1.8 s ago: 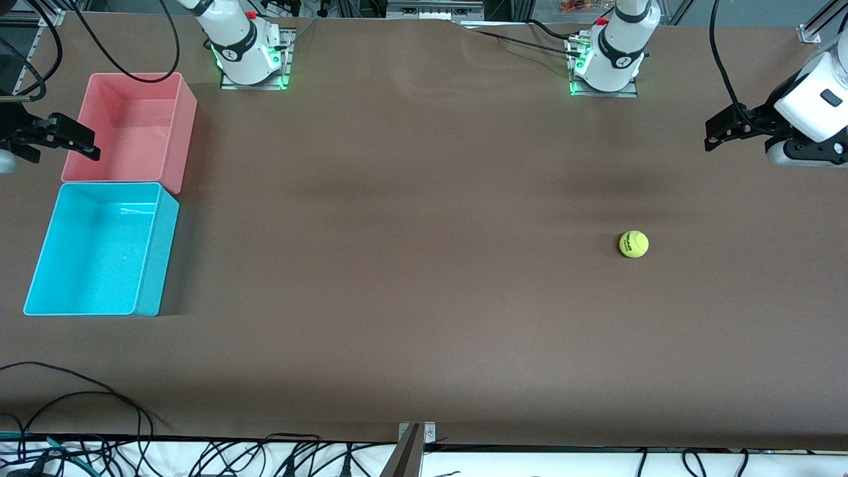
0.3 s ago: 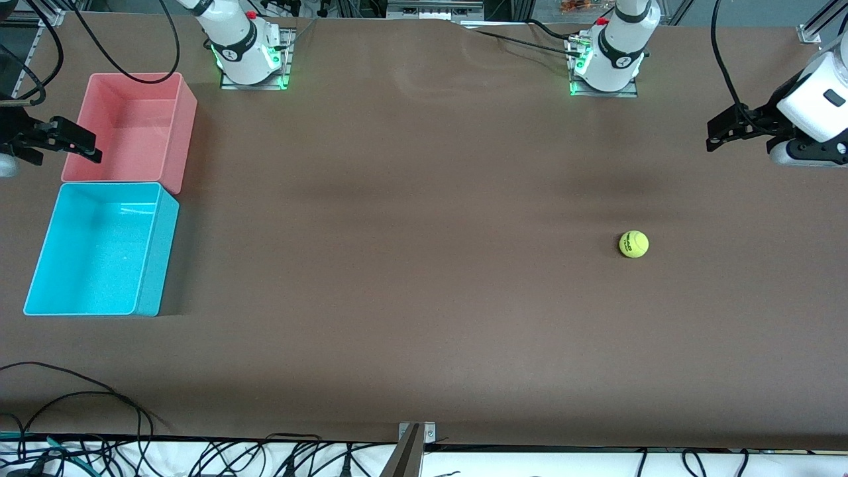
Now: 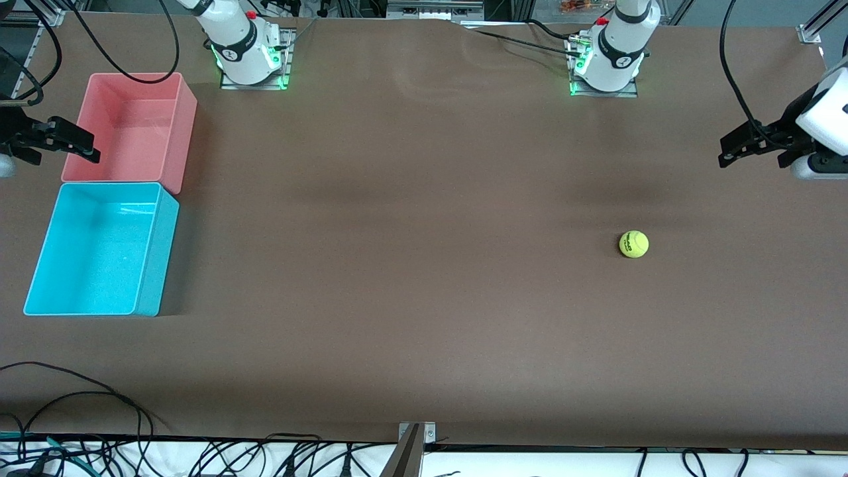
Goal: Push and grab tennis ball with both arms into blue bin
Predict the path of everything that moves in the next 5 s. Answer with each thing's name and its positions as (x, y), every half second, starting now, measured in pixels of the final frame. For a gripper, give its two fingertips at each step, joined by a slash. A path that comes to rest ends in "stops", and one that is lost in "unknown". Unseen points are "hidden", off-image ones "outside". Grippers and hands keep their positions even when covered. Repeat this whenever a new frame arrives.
robot's left gripper: (723, 161)/(777, 161) (717, 179)/(766, 178) (695, 209)/(733, 208) (689, 209)/(696, 209) (689, 218)/(689, 218) (687, 233)/(687, 233) (682, 236)/(682, 236) (668, 238)/(668, 238) (664, 243)/(664, 244) (660, 248)/(661, 248) (647, 251)/(647, 252)
robot's right gripper: (41, 160)/(95, 158) (40, 160)/(94, 158) (40, 160)/(94, 158) (26, 157)/(80, 158) (24, 157)/(77, 157) (31, 158)/(83, 157) stops

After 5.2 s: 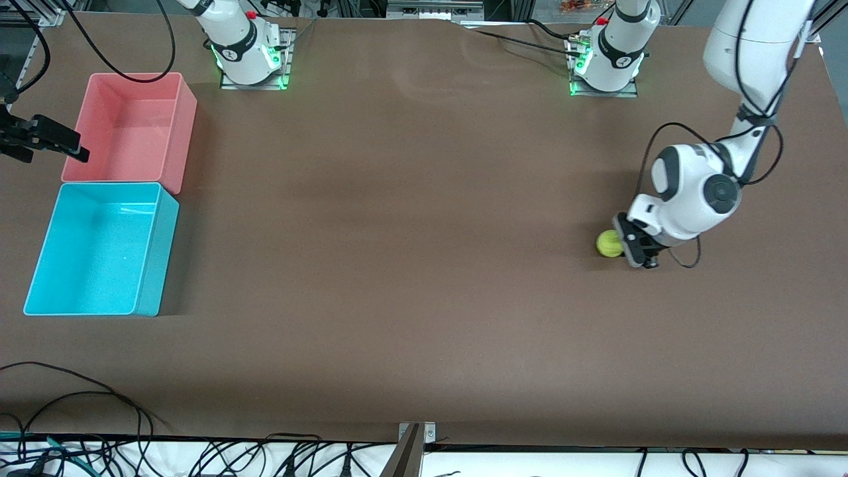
yellow tennis ball: (611, 244) (506, 255) (407, 268) (310, 281) (239, 294) (180, 309) (170, 318) stops
robot's left gripper: (625, 254)/(625, 254) (563, 257)/(563, 257) (592, 258)/(592, 258) (622, 237)/(623, 238) (653, 204)/(675, 225) (663, 197)/(697, 225) (683, 169)/(727, 188) (717, 151)/(768, 164) (732, 140)/(787, 142) (738, 130)/(792, 126) (726, 129)/(780, 121)
robot's right gripper: (33, 158)/(85, 157) (33, 158)/(85, 157) (33, 158)/(85, 157) (70, 172)/(121, 167) (89, 178)/(139, 171) (115, 201)/(164, 193) (144, 242)/(190, 232) (158, 304)/(200, 286) (151, 330)/(187, 306) (147, 335)/(182, 311) (157, 330)/(189, 305)

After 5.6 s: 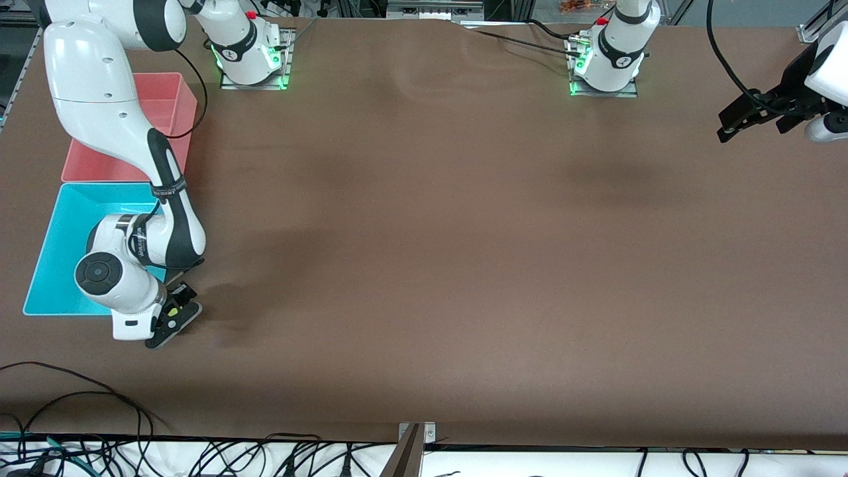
yellow tennis ball: (170, 311) (170, 310) (168, 309) (154, 297) (114, 254) (102, 215) (114, 201) (126, 205) (138, 208) (146, 212) (146, 212)
robot's right gripper: (167, 323)/(185, 307) (169, 319)/(185, 305) (166, 321)/(182, 306) (155, 311)/(173, 296) (110, 262)/(129, 249) (103, 226)/(121, 217) (125, 211)/(141, 205) (126, 213)/(146, 207) (115, 216)/(145, 208) (100, 217)/(133, 210) (57, 205)/(97, 199)

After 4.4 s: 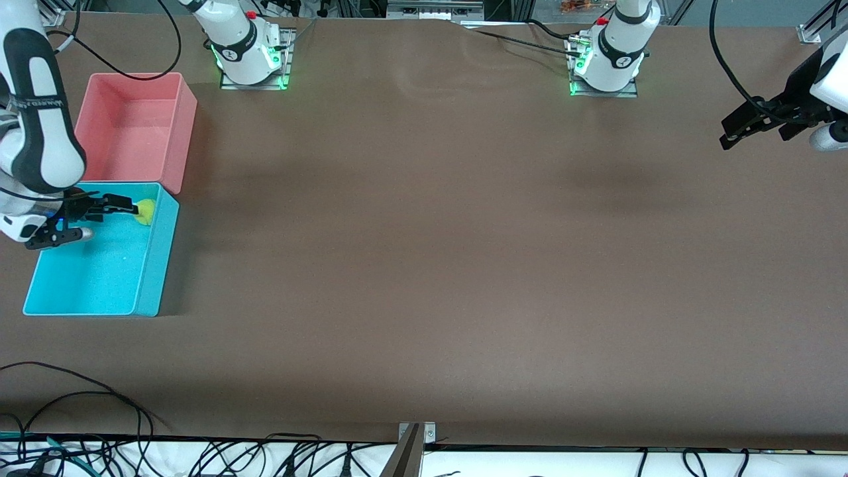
robot's right gripper: (103, 218)/(135, 210) (63, 206)/(101, 199) (31, 214)/(83, 205) (2, 195)/(57, 190) (13, 169)/(71, 168) (37, 156)/(89, 156) (31, 152)/(82, 154) stops

